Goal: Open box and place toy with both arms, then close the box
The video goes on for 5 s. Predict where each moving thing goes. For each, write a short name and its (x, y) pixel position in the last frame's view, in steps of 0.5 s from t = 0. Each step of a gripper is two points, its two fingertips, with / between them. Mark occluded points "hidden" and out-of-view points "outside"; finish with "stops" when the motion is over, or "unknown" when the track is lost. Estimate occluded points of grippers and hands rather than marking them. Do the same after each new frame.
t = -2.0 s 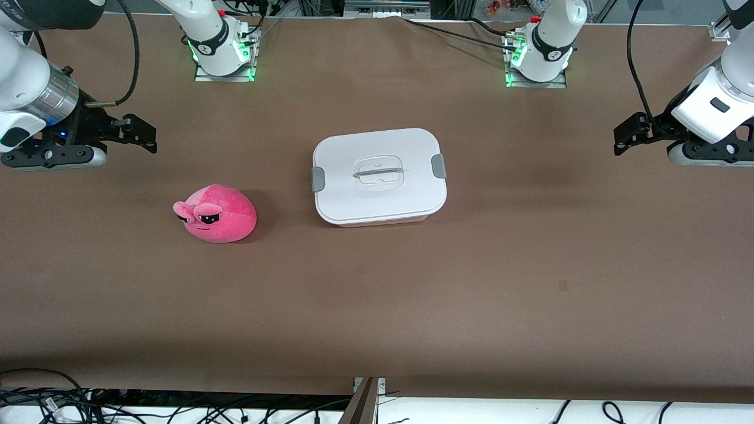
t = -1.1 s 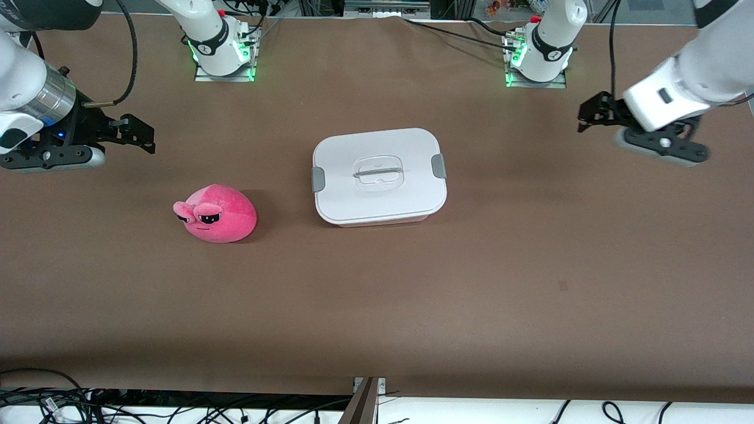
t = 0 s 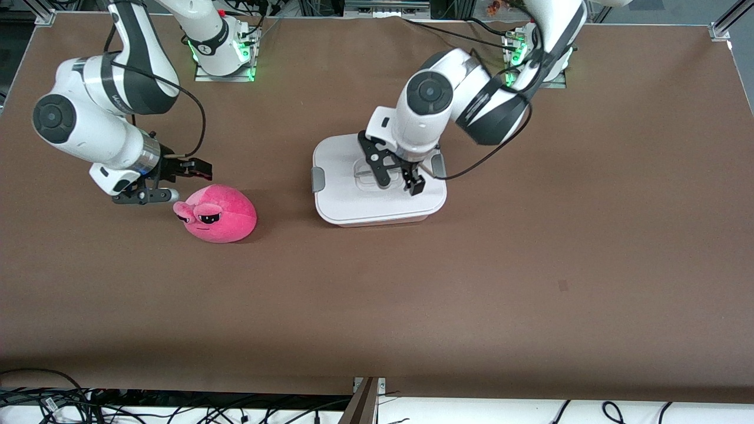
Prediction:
white box lid with grey clips: (379, 175) (379, 175) (379, 180) (392, 164) (435, 153) (528, 151) (608, 165) (625, 175) (626, 178) (624, 178) (616, 177)
pink plush toy: (217, 213) (217, 213) (219, 215) (221, 216) (228, 214) (244, 209) (318, 184) (352, 171) (357, 178) (359, 189) (382, 189)
robot's left gripper: (393, 157)/(407, 188) (379, 166)/(384, 186) (382, 173)/(383, 175) (383, 170)/(384, 172) (429, 138)/(430, 140) (531, 145)/(532, 148) (614, 163)/(615, 167) (632, 174)/(632, 177) (631, 175)/(631, 178) (628, 175)/(629, 178) (621, 174)/(621, 177)
robot's right gripper: (175, 179)/(208, 177) (183, 195)/(215, 194) (194, 209)/(224, 208) (207, 209)/(215, 209) (207, 210)/(210, 209) (226, 200)/(229, 199) (314, 167)/(315, 164) (353, 155)/(353, 152) (353, 169)/(353, 166) (361, 190)/(361, 185) (390, 211)/(397, 187)

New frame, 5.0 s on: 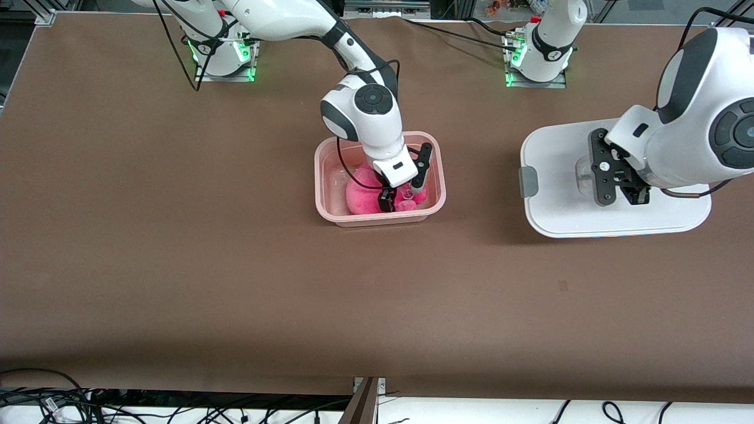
white box lid with grey clips: (615, 177) (580, 172) (482, 176) (430, 176) (388, 176) (376, 175) stops
robot's left gripper: (619, 174)/(620, 177) (590, 170)/(590, 173) (492, 175)/(492, 178) (387, 158)/(387, 161) (376, 168)/(377, 171) (378, 168)/(378, 170) stops
robot's right gripper: (391, 211)/(399, 186) (357, 217)/(374, 188) (224, 199)/(261, 169) (98, 149)/(143, 131) (77, 142)/(126, 133) (73, 148)/(123, 139) stops

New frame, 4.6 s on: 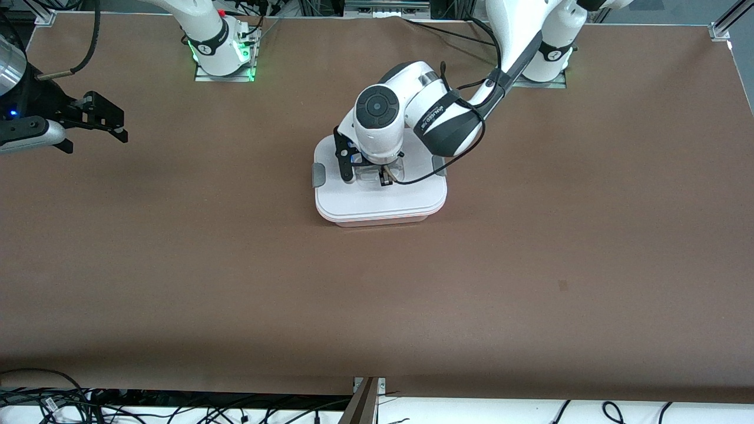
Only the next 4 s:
robot's left gripper: (383, 168)/(384, 171) (383, 168)/(384, 171) (383, 170)/(384, 172) (384, 168)/(385, 176) (392, 140)/(402, 170) (473, 120)/(515, 139) (594, 154)/(647, 147) (646, 132)/(693, 127) (630, 141)/(676, 137)

